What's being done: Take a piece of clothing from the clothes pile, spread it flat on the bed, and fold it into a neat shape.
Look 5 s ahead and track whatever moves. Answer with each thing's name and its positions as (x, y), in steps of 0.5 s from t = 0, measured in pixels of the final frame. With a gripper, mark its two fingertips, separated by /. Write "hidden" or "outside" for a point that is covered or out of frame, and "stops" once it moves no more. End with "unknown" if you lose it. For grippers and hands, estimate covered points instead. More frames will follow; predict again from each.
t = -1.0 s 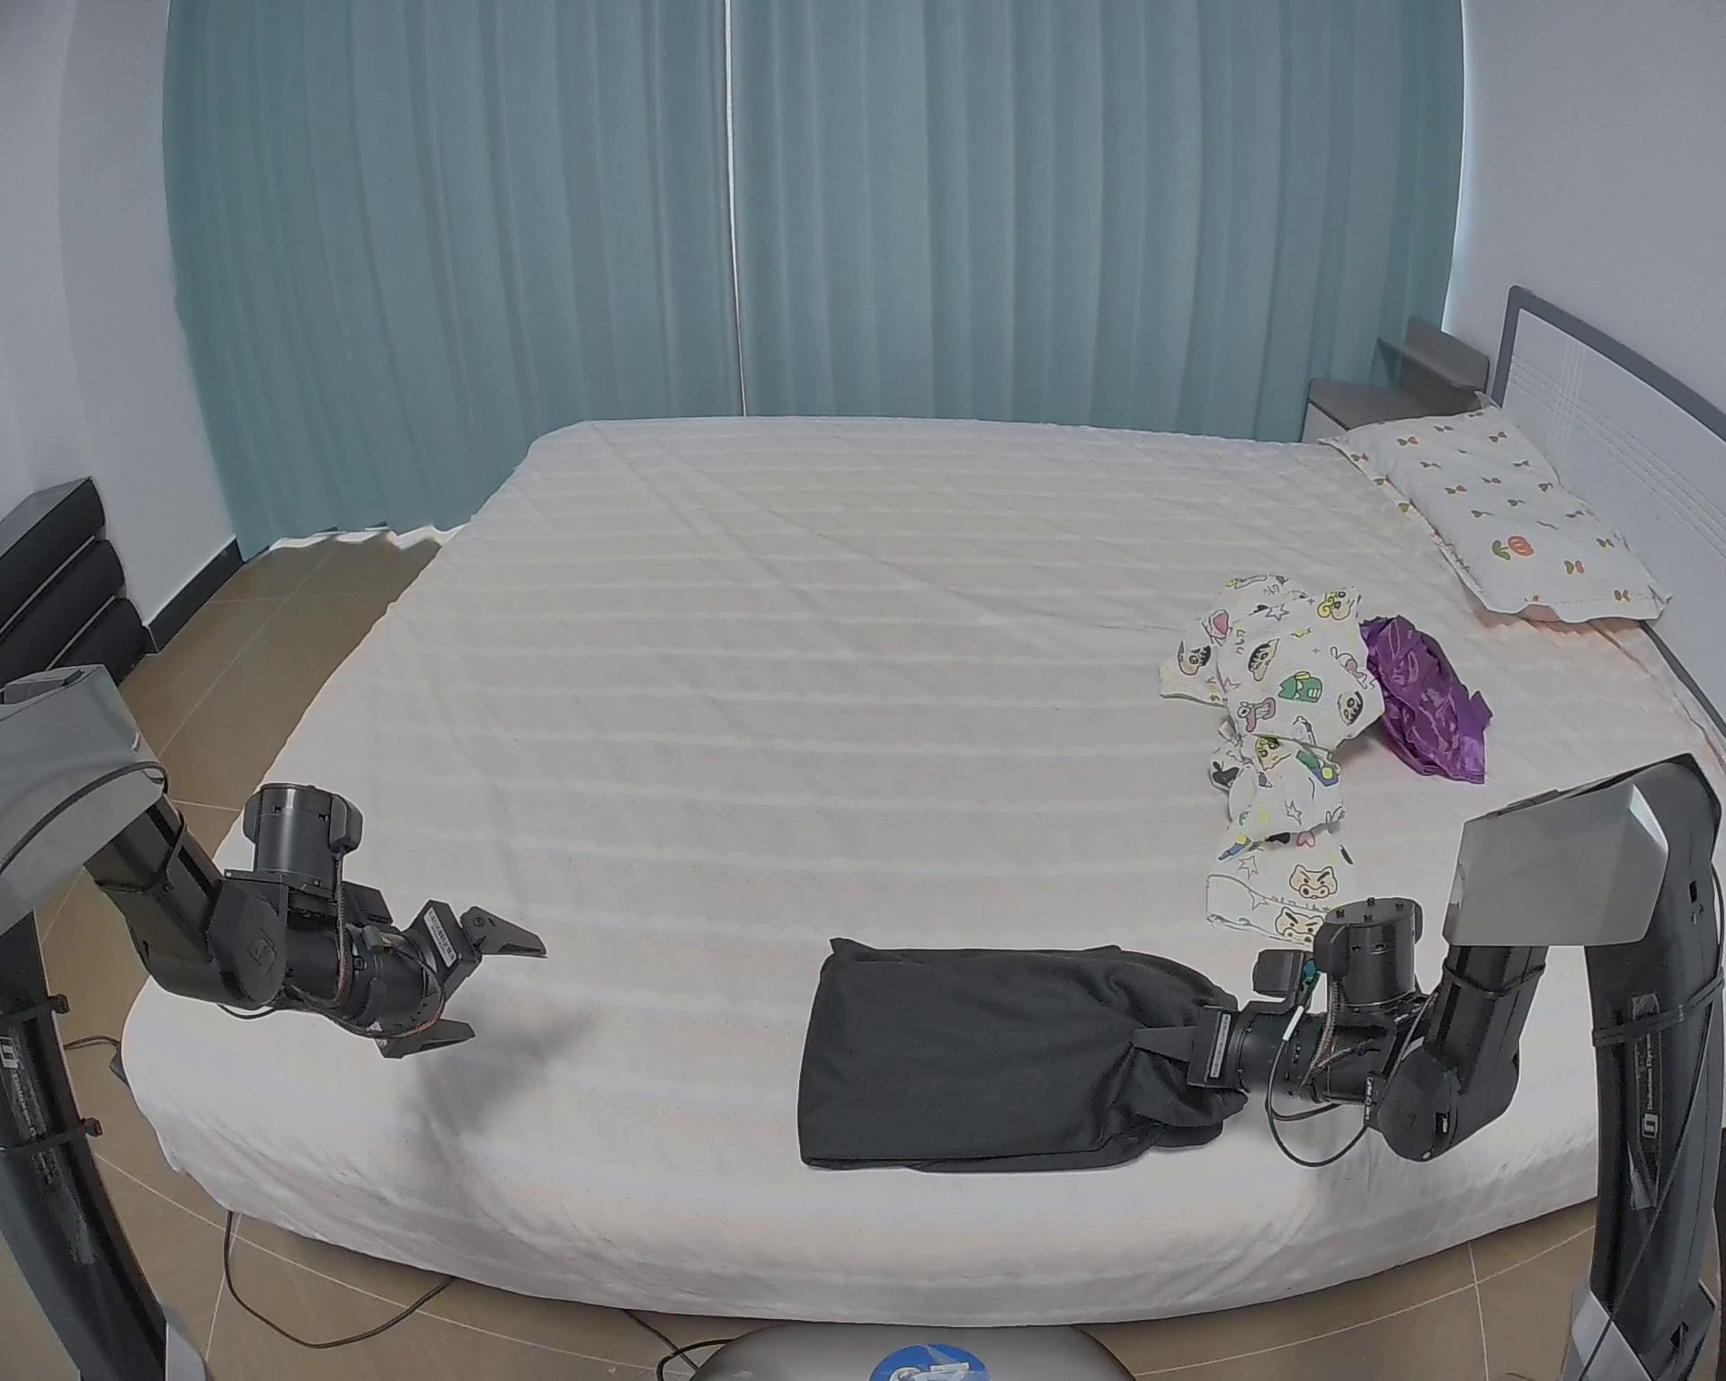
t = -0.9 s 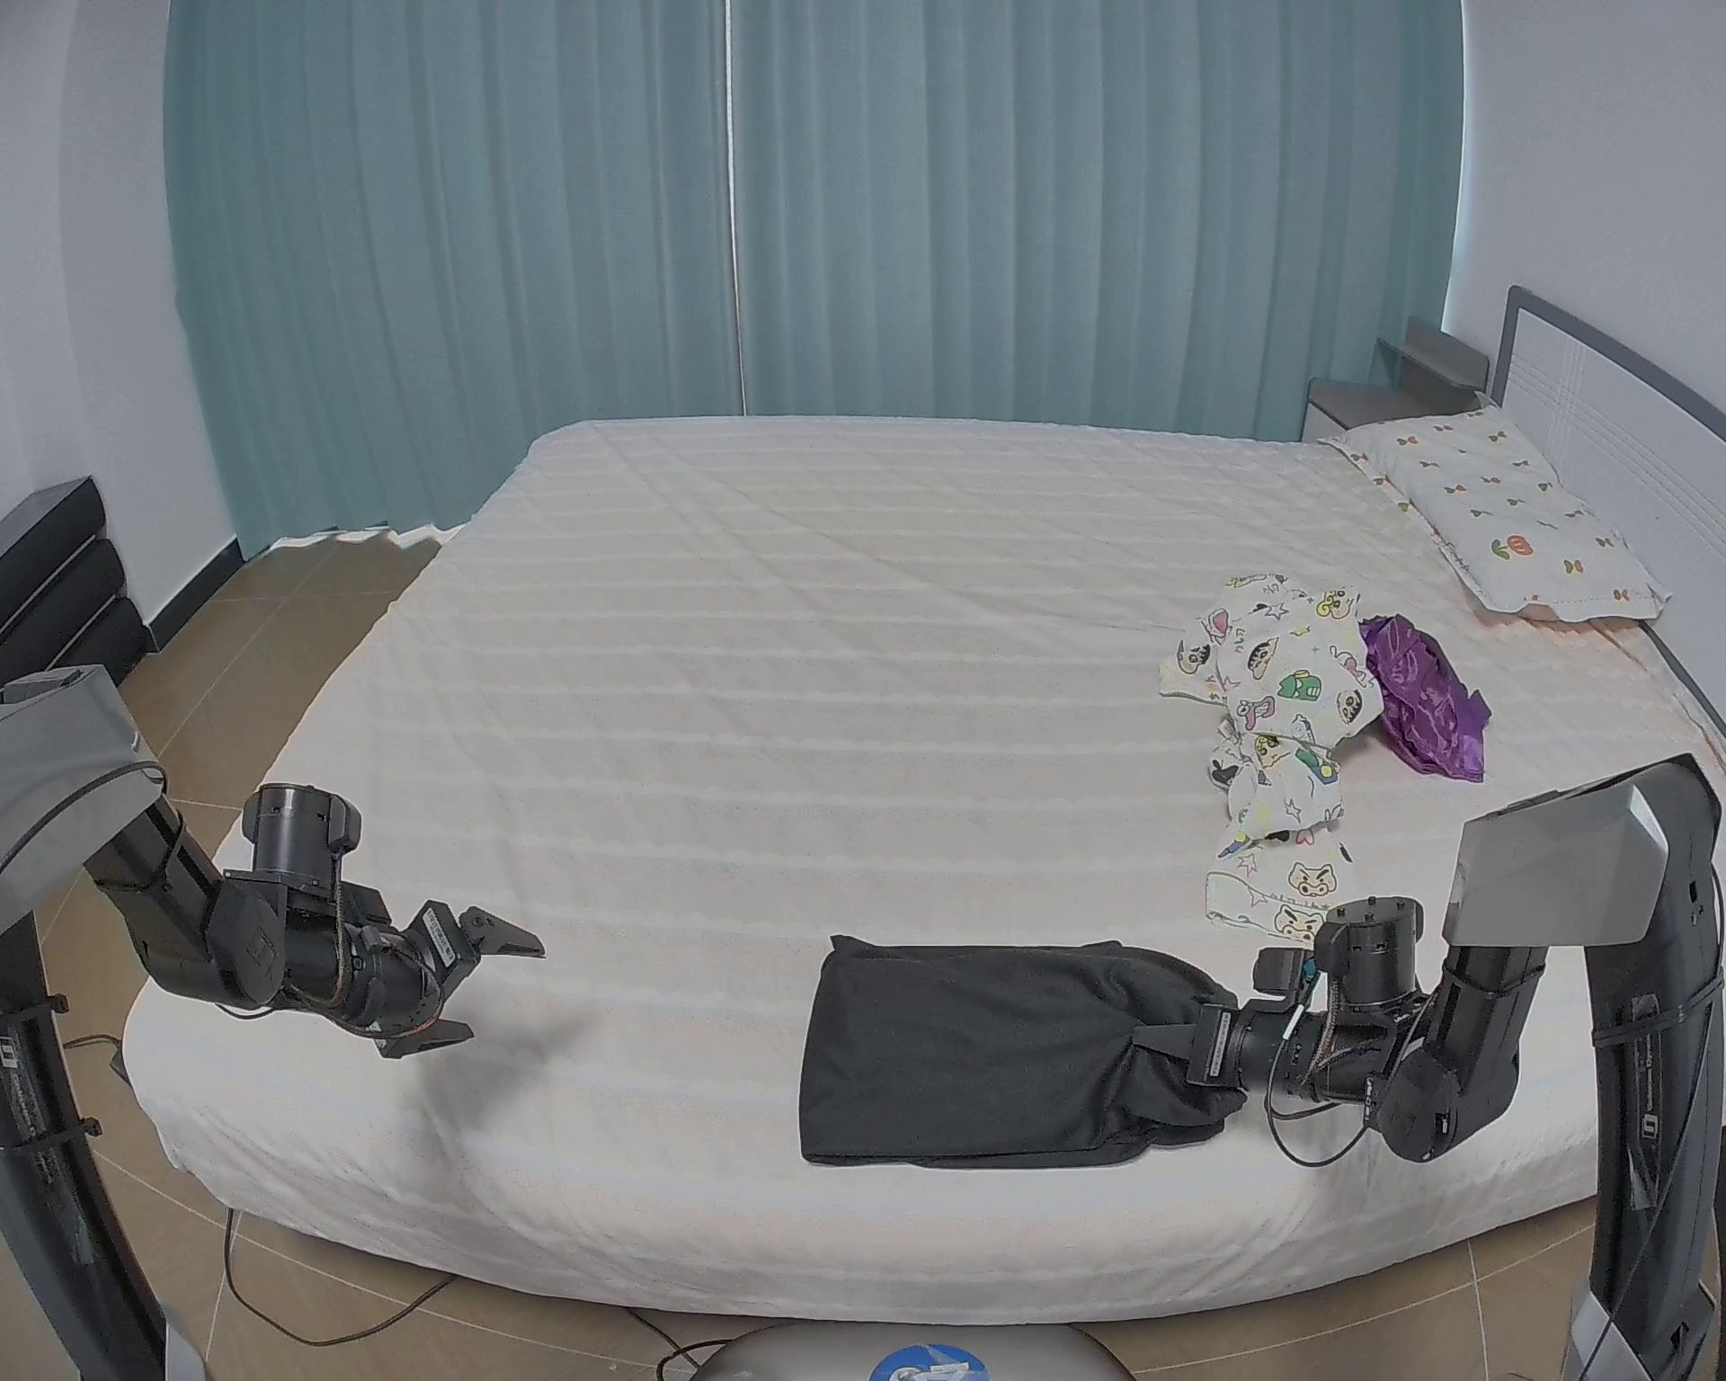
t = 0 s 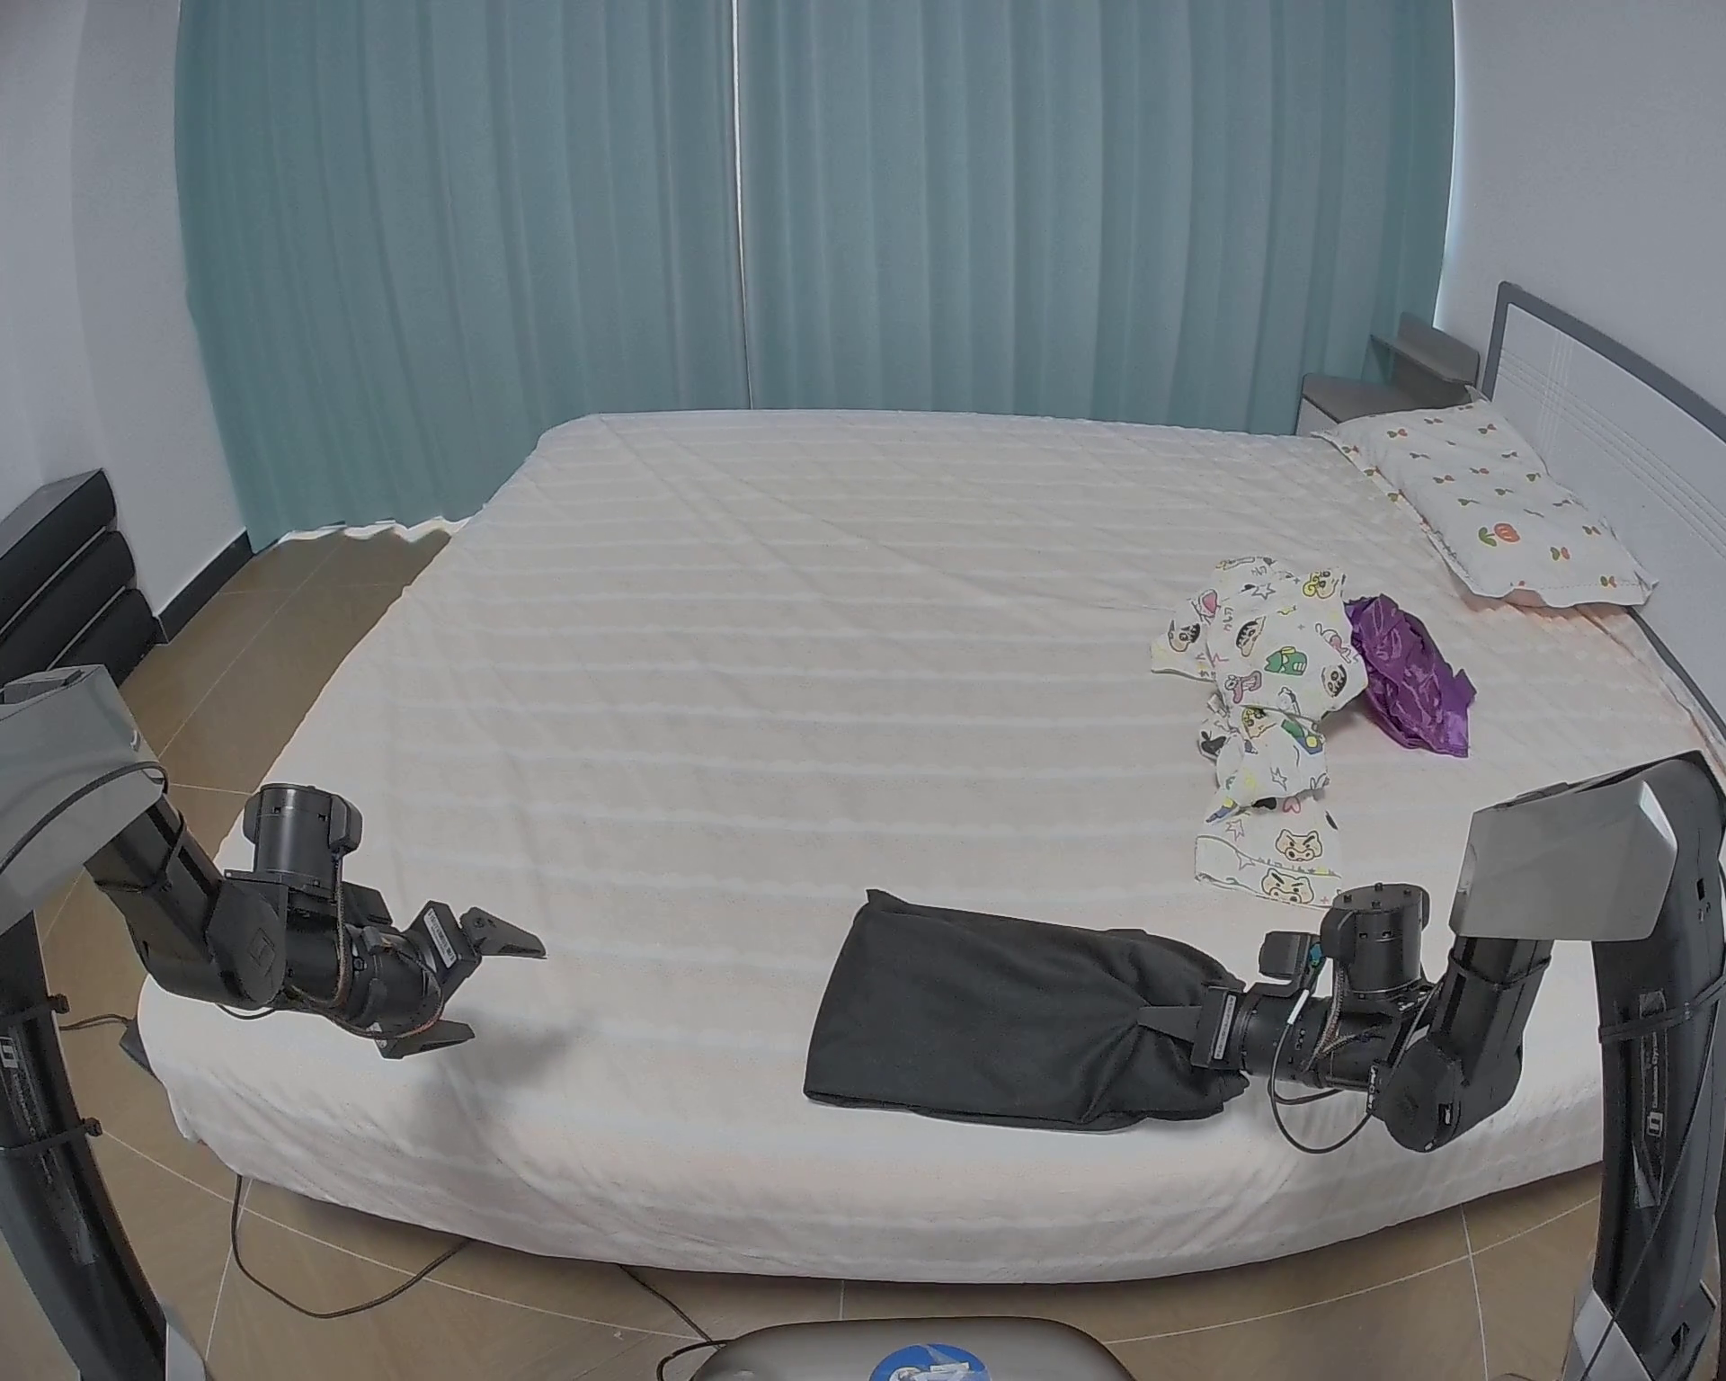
robot's right gripper: (1148, 1003)/(1155, 1004) (1158, 974)/(1165, 975) (1158, 979)/(1165, 981) (1121, 985)/(1183, 997) (1154, 965)/(1222, 996) (1165, 961)/(1177, 970) (1187, 951)/(1191, 955) (1181, 930)/(1248, 983) (1169, 1049)/(1242, 1061) (1207, 1082)/(1211, 1082) (1206, 1087)/(1235, 1090)

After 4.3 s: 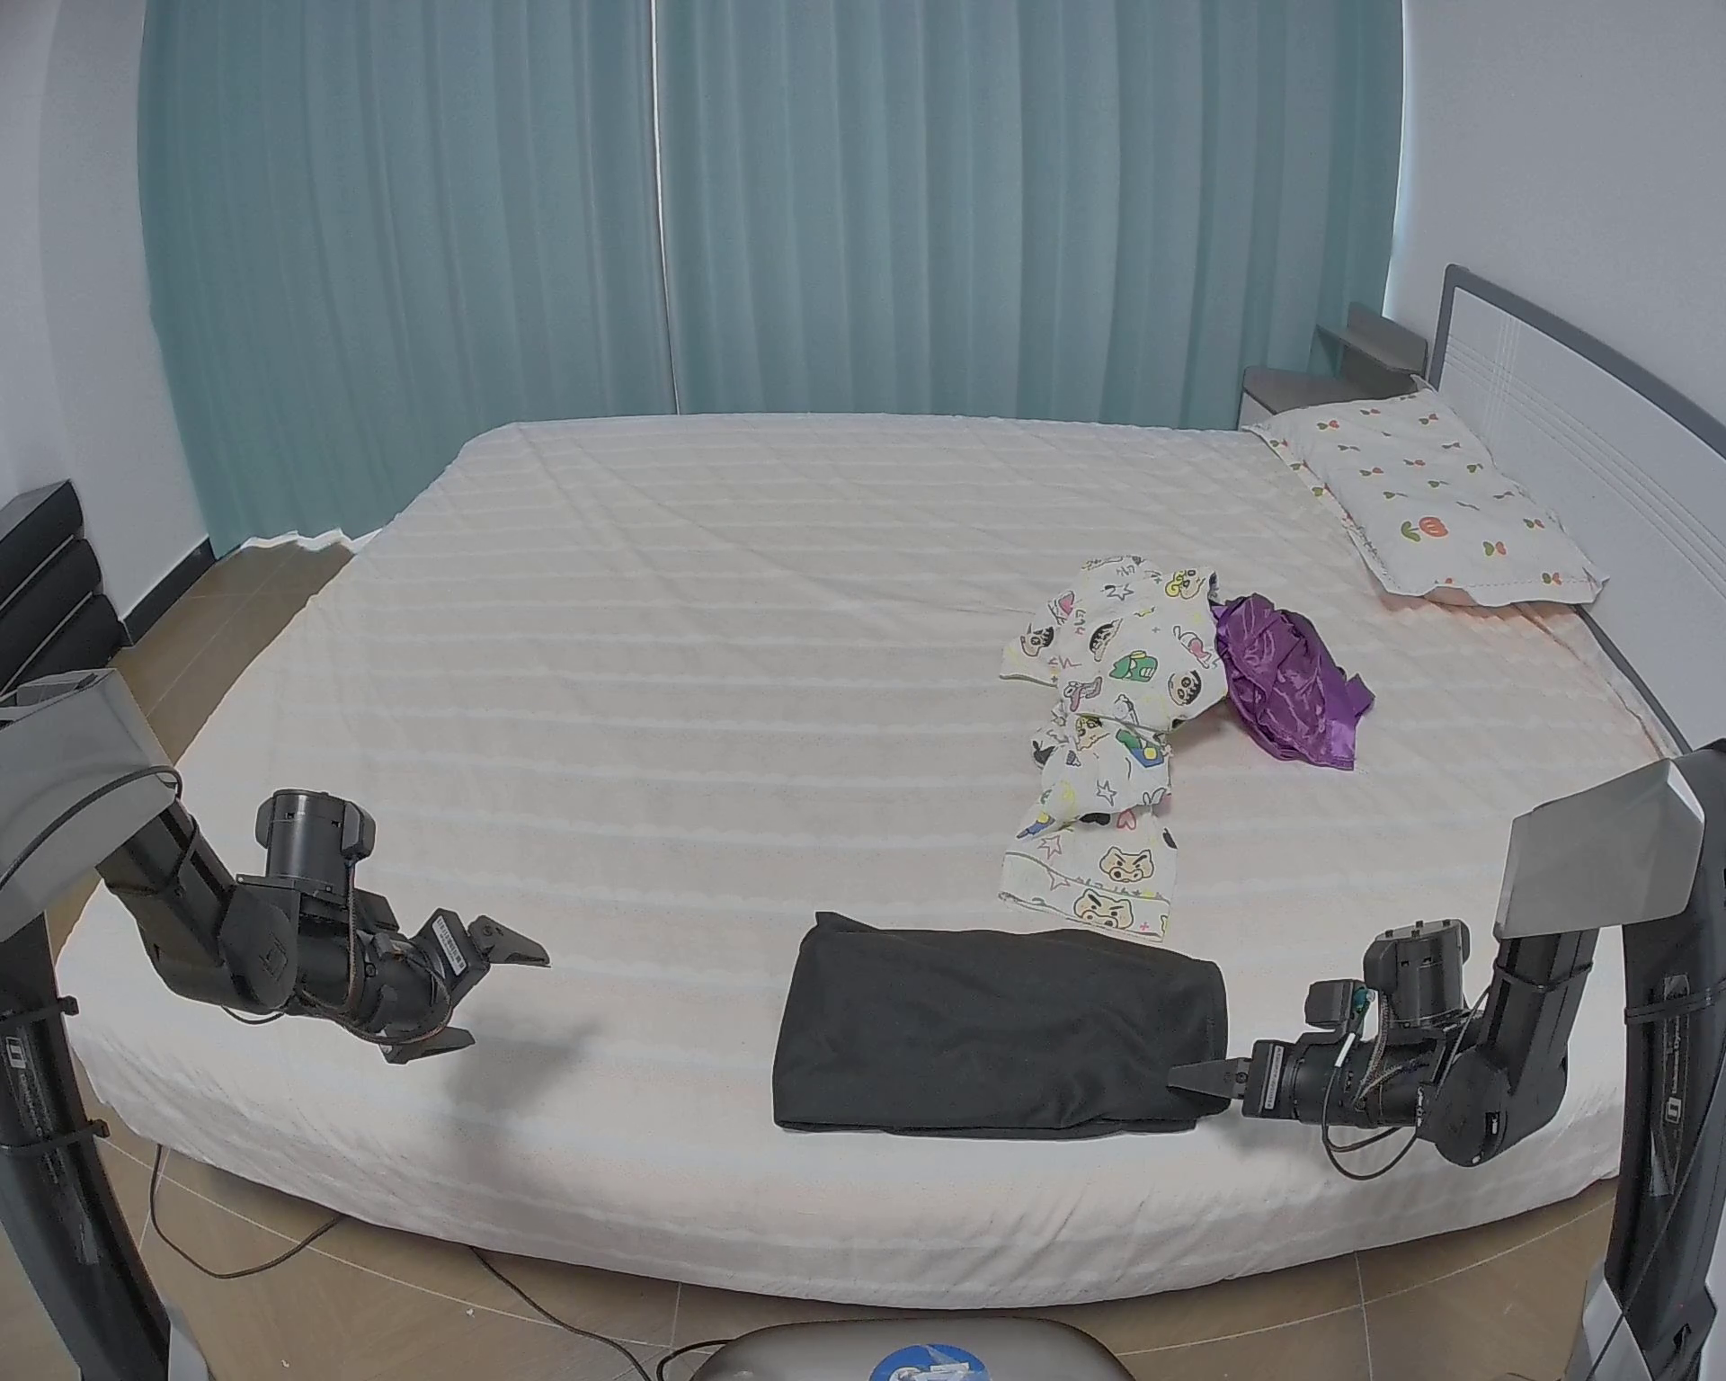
robot's left gripper: (473, 1035)/(545, 957) (473, 1033)/(545, 955) (473, 1032)/(545, 954) (463, 1003)/(530, 915) (356, 883)/(417, 777) (263, 979)/(313, 916) (198, 1128)/(258, 1194) (173, 1177)/(265, 1288) (79, 1135)/(210, 1221) (90, 1154)/(216, 1227) (88, 1153)/(214, 1225)
robot's right gripper: (1182, 1069)/(1222, 1074) (1218, 1088)/(1222, 1089) (1214, 1034)/(1288, 1046) (1335, 891)/(1411, 919) (1497, 828)/(1562, 858) (1558, 1060)/(1621, 1050) (1575, 1212)/(1656, 1136) (1612, 1180)/(1705, 1107) (1619, 1166)/(1712, 1099) stops

